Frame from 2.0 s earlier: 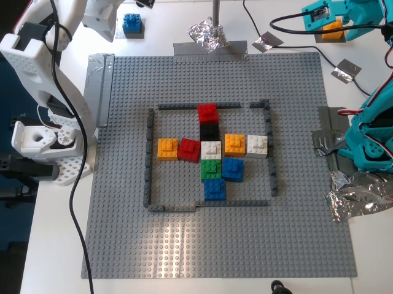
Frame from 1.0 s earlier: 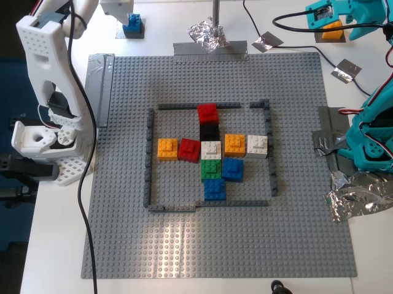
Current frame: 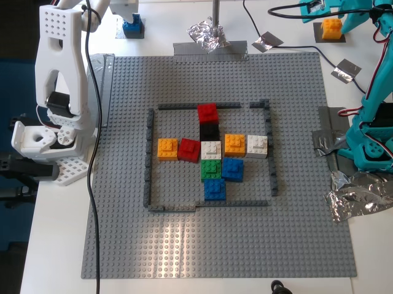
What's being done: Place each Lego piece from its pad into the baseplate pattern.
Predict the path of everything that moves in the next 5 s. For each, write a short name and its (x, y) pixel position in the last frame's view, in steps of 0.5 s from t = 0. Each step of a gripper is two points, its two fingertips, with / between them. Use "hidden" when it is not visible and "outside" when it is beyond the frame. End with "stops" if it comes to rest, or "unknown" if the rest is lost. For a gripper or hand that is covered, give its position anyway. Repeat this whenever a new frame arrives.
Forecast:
blue Lego block: (132, 23) (132, 23) (129, 16) (135, 29) (160, 85) (176, 115) (186, 127) (189, 131) stops
orange Lego block: (332, 29) (332, 29) (332, 29) (332, 29) (331, 29) (325, 29) (315, 27) (299, 33) (282, 43) (261, 66) (250, 90)
left gripper: (131, 23)/(137, 13) (131, 24)/(136, 15) (127, 17)/(133, 9) (132, 29)/(139, 23) (156, 85)/(164, 80) (172, 115)/(181, 111) (182, 126)/(192, 124) (184, 129)/(196, 127) (176, 121)/(188, 117) (137, 80)/(145, 68) (106, 50)/(111, 35)
right gripper: (342, 33)/(327, 19) (339, 31)/(326, 17) (337, 29)/(327, 17) (334, 30)/(329, 19) (333, 30)/(329, 19) (328, 28)/(324, 19) (319, 27)/(314, 17) (303, 33)/(298, 24) (286, 44)/(279, 36) (266, 65)/(259, 57) (256, 89)/(247, 82)

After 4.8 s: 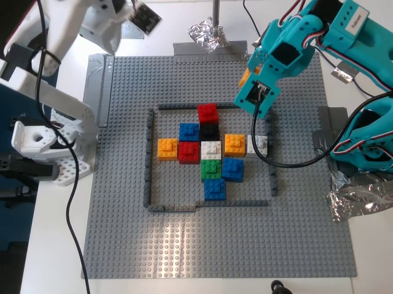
orange Lego block: (249, 79) (251, 107) (253, 137) (260, 165) (264, 178) (258, 184) (250, 187) (243, 191) (239, 189) stops
left gripper: (113, 55)/(119, 39) (95, 43)/(99, 28) (85, 31)/(87, 17) (101, 31)/(103, 17) (107, 34)/(109, 20) (107, 35)/(110, 21) (107, 38)/(110, 24) (107, 41)/(110, 27) (107, 43)/(111, 28) stops
right gripper: (255, 78)/(247, 70) (258, 106)/(247, 100) (260, 133)/(246, 131) (267, 158)/(253, 159) (270, 172)/(256, 173) (264, 178)/(251, 178) (257, 181)/(243, 182) (249, 185)/(235, 185) (245, 183)/(231, 183) stops

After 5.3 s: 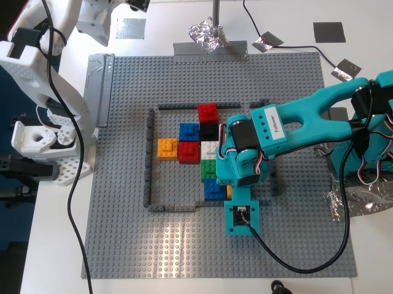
orange Lego block: (237, 188) (236, 187) (236, 187) (240, 187) (254, 180) (260, 174) (259, 169) (259, 167) stops
left gripper: (106, 46)/(110, 32) (109, 46)/(112, 32) (109, 45)/(112, 31) (108, 46)/(112, 32) (108, 46)/(112, 32) (110, 44)/(113, 30) (111, 41)/(114, 27) stops
right gripper: (243, 183)/(230, 183) (243, 181)/(229, 181) (243, 181)/(229, 181) (246, 181)/(233, 181) (260, 175)/(246, 175) (266, 170)/(253, 169) (265, 165)/(252, 164) (265, 163)/(252, 162) stops

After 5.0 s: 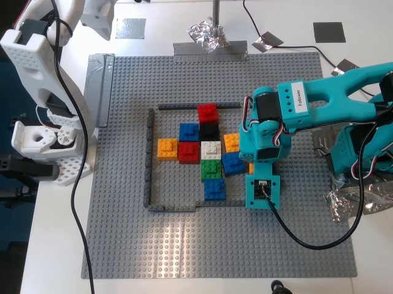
left gripper: (109, 40)/(112, 26) (109, 40)/(112, 26) (108, 41)/(112, 27) (107, 41)/(111, 27) (106, 41)/(110, 27) (104, 43)/(107, 28) (102, 42)/(105, 28) (99, 39)/(102, 24) (95, 35)/(98, 21) (88, 33)/(91, 18) (88, 34)/(91, 19)
right gripper: (266, 161)/(252, 159) (266, 162)/(249, 160) (266, 161)/(249, 159) (266, 160)/(248, 158) (267, 156)/(248, 154) (267, 143)/(248, 138) (271, 114)/(253, 106) (282, 66)/(268, 53) (304, 36)/(294, 20) (337, 21)/(323, 7) (351, 20)/(335, 5)

